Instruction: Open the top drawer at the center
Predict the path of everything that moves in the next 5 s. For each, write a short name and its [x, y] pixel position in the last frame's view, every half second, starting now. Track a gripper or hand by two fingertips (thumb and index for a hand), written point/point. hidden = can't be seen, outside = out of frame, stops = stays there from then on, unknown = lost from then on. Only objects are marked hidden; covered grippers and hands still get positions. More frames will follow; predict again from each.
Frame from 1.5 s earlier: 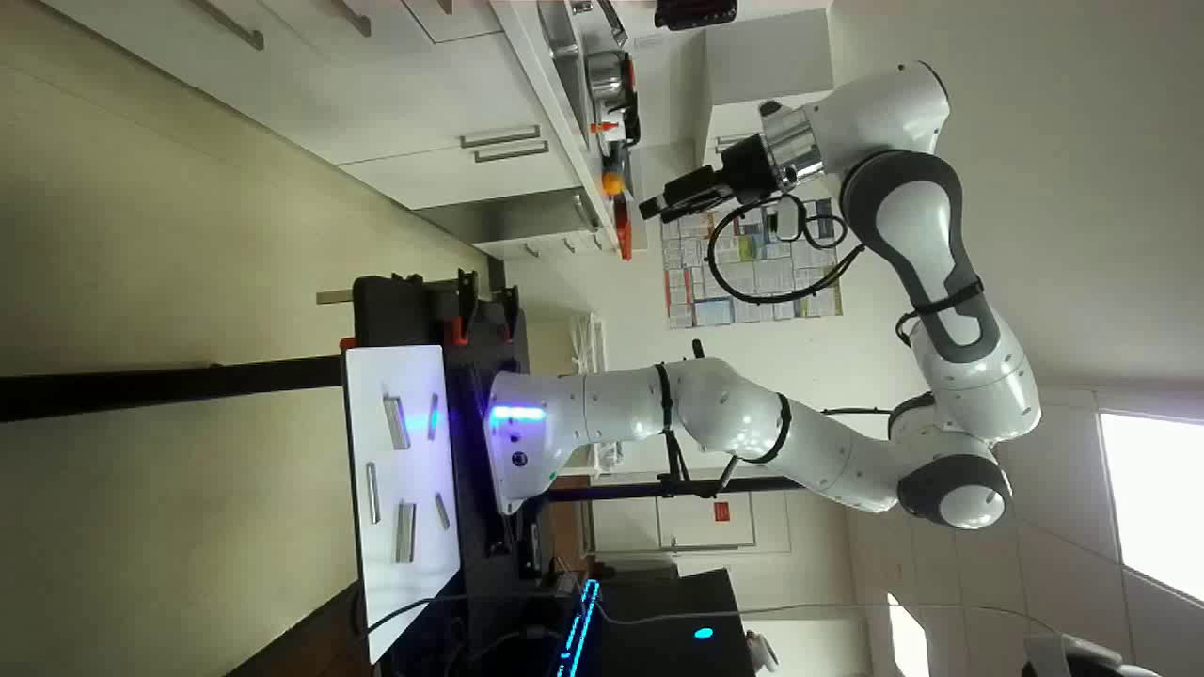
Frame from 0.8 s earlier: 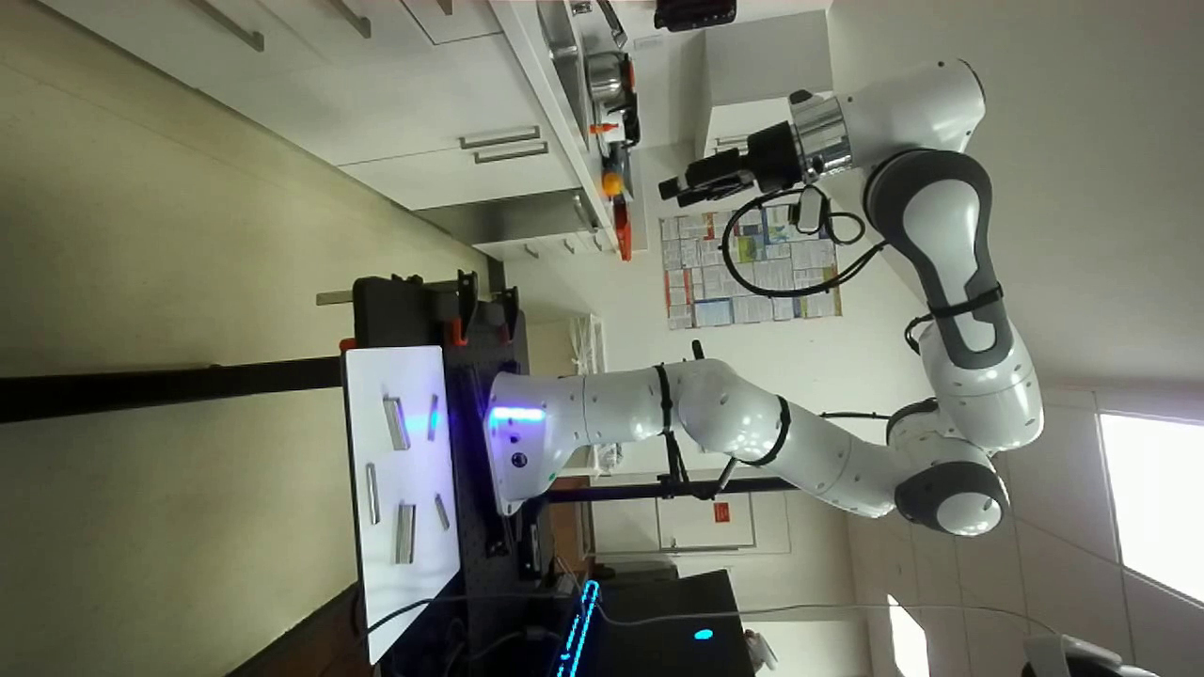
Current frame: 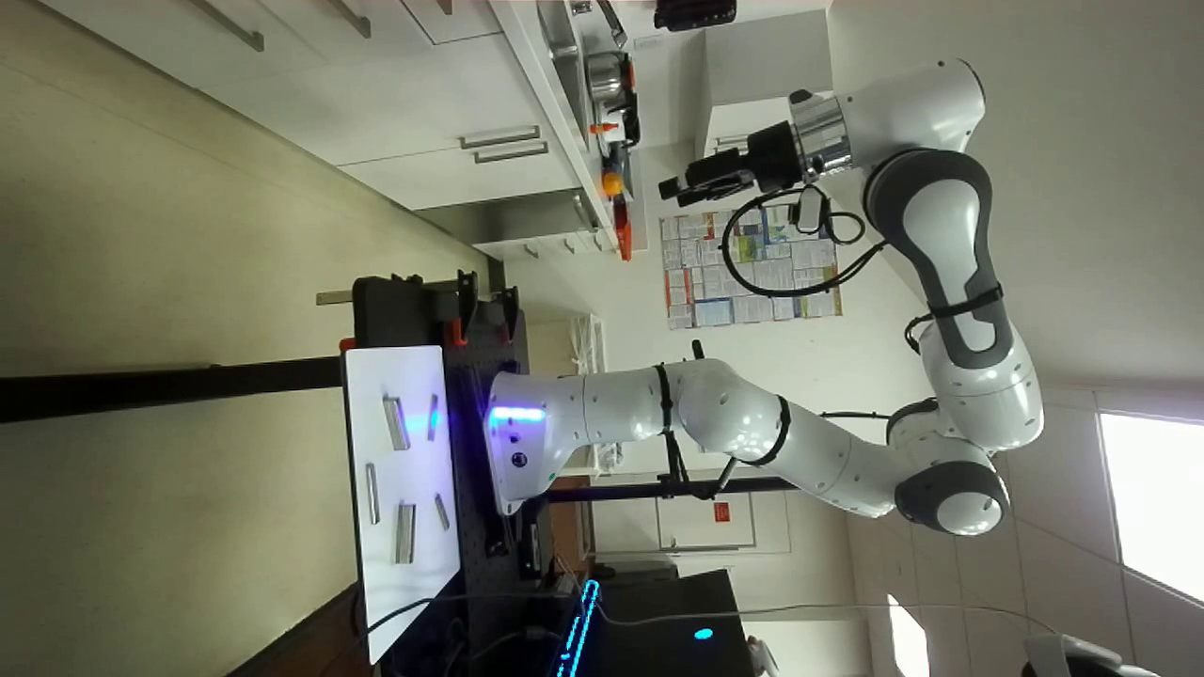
gripper: [677, 197]/[662, 190] [677, 197]/[662, 190] [677, 197]/[662, 190] [668, 201]/[651, 195] [662, 186]/[634, 196] [671, 148]/[638, 175] [683, 82]/[645, 120] [703, 26]/[657, 75] [690, 26]/[645, 78] [654, 26]/[609, 82] [580, 40]/[538, 94]

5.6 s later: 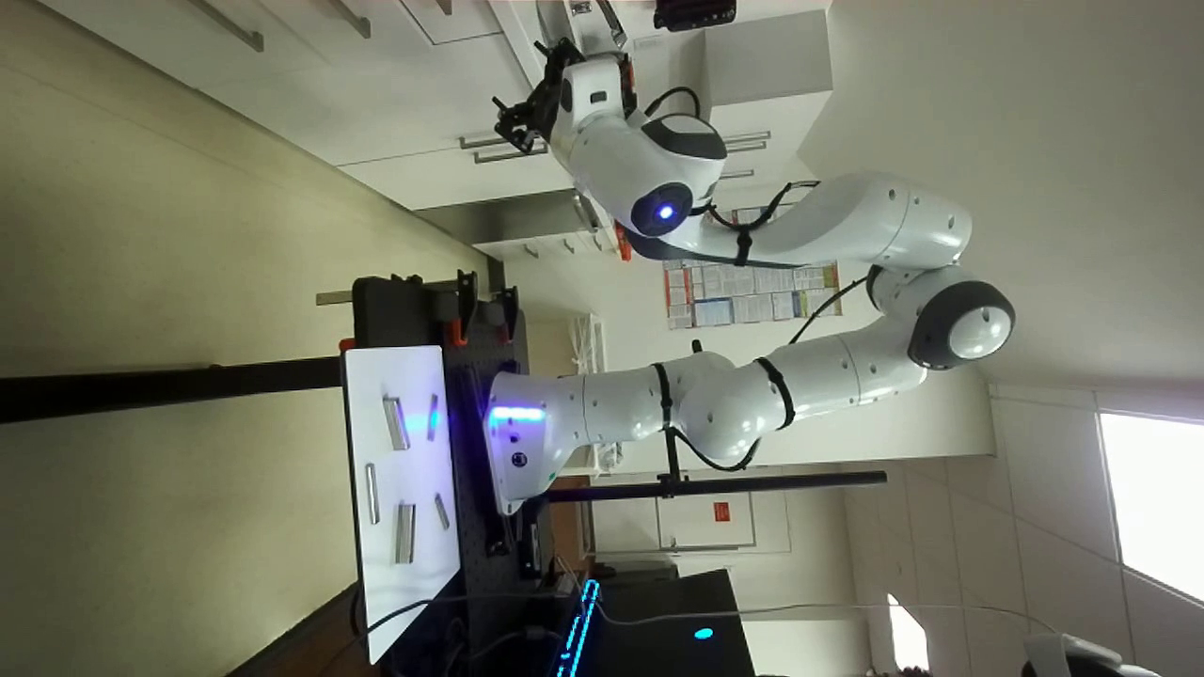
gripper: [536, 48]/[499, 100] [525, 42]/[495, 92] [493, 9]/[465, 61] outside/[427, 20] outside outside outside outside outside outside outside

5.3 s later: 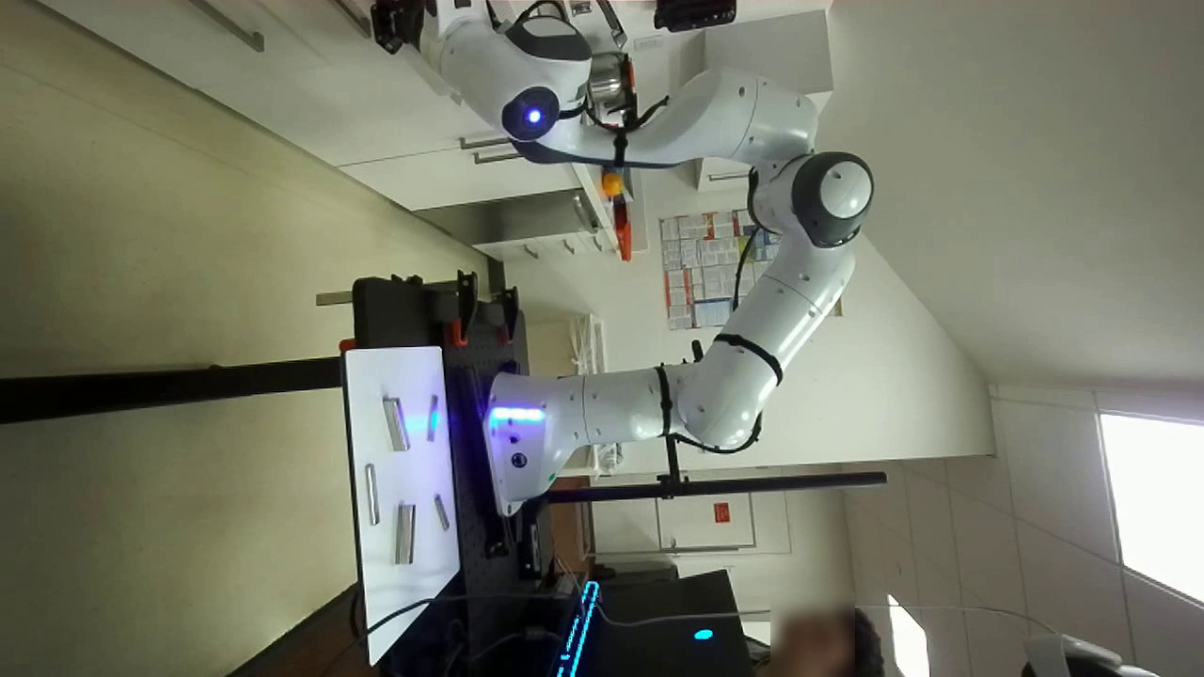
human hand: outside outside outside outside [807, 630]/[801, 615] [834, 599]/[817, 579] [815, 590]/[798, 571] [789, 592]/[773, 574] [769, 602]/[754, 585] [769, 603]/[752, 586] [762, 613]/[747, 596]
gripper: outside [382, 2]/[374, 16] [393, 38]/[386, 53] [400, 45]/[396, 66] outside/[458, 20] outside outside [763, 11]/[752, 16] outside/[712, 3] [709, 9]/outside [700, 6]/outside

